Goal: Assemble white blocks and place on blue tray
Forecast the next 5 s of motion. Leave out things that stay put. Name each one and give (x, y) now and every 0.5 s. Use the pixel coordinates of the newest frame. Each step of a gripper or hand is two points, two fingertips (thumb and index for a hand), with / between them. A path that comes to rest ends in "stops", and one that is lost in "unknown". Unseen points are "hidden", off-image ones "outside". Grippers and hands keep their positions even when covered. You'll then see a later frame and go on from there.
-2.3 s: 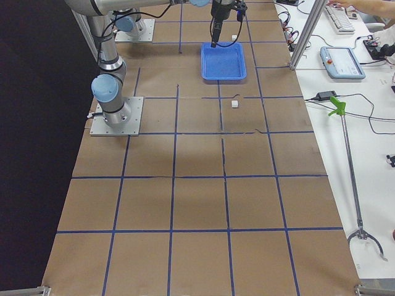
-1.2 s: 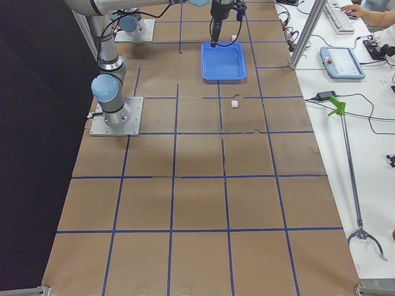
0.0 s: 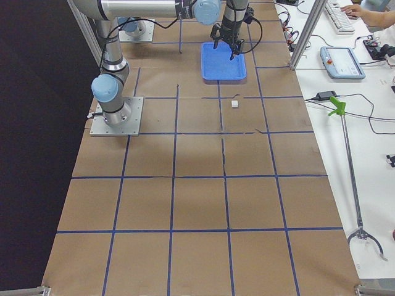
robot's left gripper: (234, 30)/(234, 37) (232, 33)/(233, 39) (234, 33)/(234, 36) (234, 34)/(232, 37) (230, 46)/(225, 48) (224, 55)/(218, 56) (223, 58)/(217, 58) (226, 56)/(214, 57) (227, 39)/(213, 40) (217, 11)/(202, 13) outside/(199, 2)
robot's right gripper: (216, 49)/(231, 59) (221, 62)/(239, 68) (221, 82)/(239, 85) (222, 95)/(239, 95) (226, 104)/(242, 104) (229, 105)/(244, 104) (228, 103)/(243, 102) (231, 103)/(238, 103) (233, 101)/(239, 100) (230, 88)/(236, 88) (220, 73)/(226, 73)

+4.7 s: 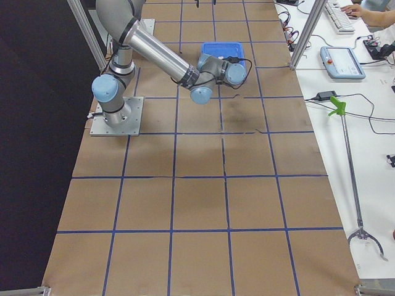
robot's left gripper: (213, 5)/(198, 7) outside outside outside stops
robot's right gripper: (224, 82)/(230, 81) (219, 68)/(225, 68) (219, 63)/(225, 63) stops

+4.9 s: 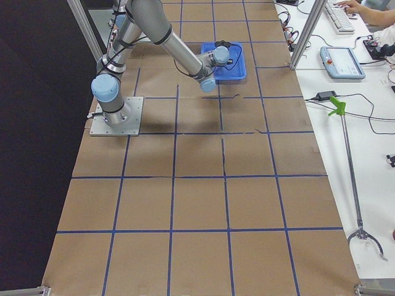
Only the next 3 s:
person's hand: (344, 10)/(337, 4) (346, 12)/(340, 7) (348, 14)/(344, 10) (350, 15)/(347, 13) stops
robot's right gripper: (218, 62)/(223, 63) (218, 62)/(223, 63) (217, 62)/(224, 62) (216, 61)/(229, 63) (216, 60)/(228, 66) (213, 61)/(221, 72) (208, 53)/(210, 66)

